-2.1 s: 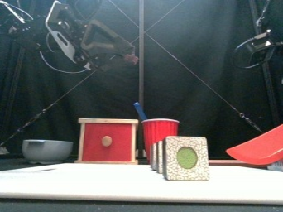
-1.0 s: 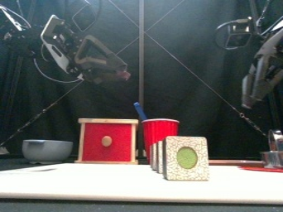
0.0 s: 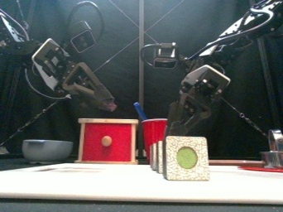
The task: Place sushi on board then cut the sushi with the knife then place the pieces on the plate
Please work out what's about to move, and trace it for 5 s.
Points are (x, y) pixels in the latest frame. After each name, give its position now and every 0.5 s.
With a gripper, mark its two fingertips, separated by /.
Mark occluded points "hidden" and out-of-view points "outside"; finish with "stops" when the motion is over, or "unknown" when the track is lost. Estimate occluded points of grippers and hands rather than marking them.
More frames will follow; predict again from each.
sushi piece with red centre: (162, 156) (160, 156) (176, 138) hidden hidden hidden hidden hidden hidden hidden hidden
sushi piece with green centre: (166, 157) (166, 157) (166, 157) (166, 157) (166, 157) (166, 157) (166, 157) (166, 157) (168, 154) (178, 144) (212, 134)
robot's left gripper: (107, 99)/(102, 88) (108, 101)/(102, 90) (108, 102)/(102, 91) (108, 103)/(102, 92) (108, 103)/(102, 92) (108, 103)/(102, 93) (107, 104)/(102, 93) (107, 104)/(102, 93) (107, 104)/(102, 93) (107, 105)/(101, 94) (106, 106)/(100, 96)
robot's right gripper: (174, 126)/(169, 129) (166, 139)/(163, 140) (179, 125)/(177, 126) (198, 125)/(201, 127) (200, 146)/(206, 148) (187, 116)/(189, 121) (181, 103)/(174, 111) (171, 118)/(165, 124) (170, 131)/(163, 135) (178, 129)/(175, 131) (210, 124)/(212, 125)

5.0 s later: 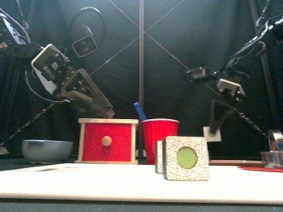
sushi piece with green centre: (212, 134) (220, 153) (220, 155) stops
sushi piece with red centre: (173, 157) (173, 157) (173, 157) (172, 157) (169, 157) (166, 157) (163, 157) (161, 157) (161, 157) (166, 155) (194, 145)
robot's right gripper: (210, 124)/(212, 125) (217, 143)/(222, 144) (212, 136)/(218, 138) (201, 101)/(196, 111) (190, 114)/(179, 122) (177, 121)/(168, 128) (174, 115)/(166, 121) (167, 97)/(159, 107) (167, 117)/(158, 124) (165, 131)/(156, 135) (191, 122)/(186, 125)

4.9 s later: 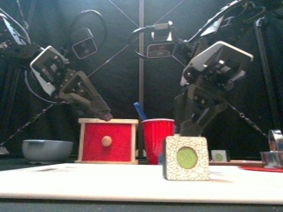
sushi piece with red centre: (189, 149) (214, 128) (229, 153) (230, 156) stops
sushi piece with green centre: (186, 158) (186, 158) (186, 158) (186, 158) (186, 158) (186, 158) (186, 158) (193, 138) (199, 119) (217, 131) (237, 151)
robot's right gripper: (184, 129)/(177, 131) (209, 118)/(210, 120) (223, 143)/(228, 144) (213, 130)/(218, 131) (205, 85)/(195, 97) (199, 88)/(180, 103) (193, 122)/(175, 131) (186, 129)/(174, 135) (193, 101)/(188, 108) (214, 119)/(218, 121) (233, 143)/(238, 143)

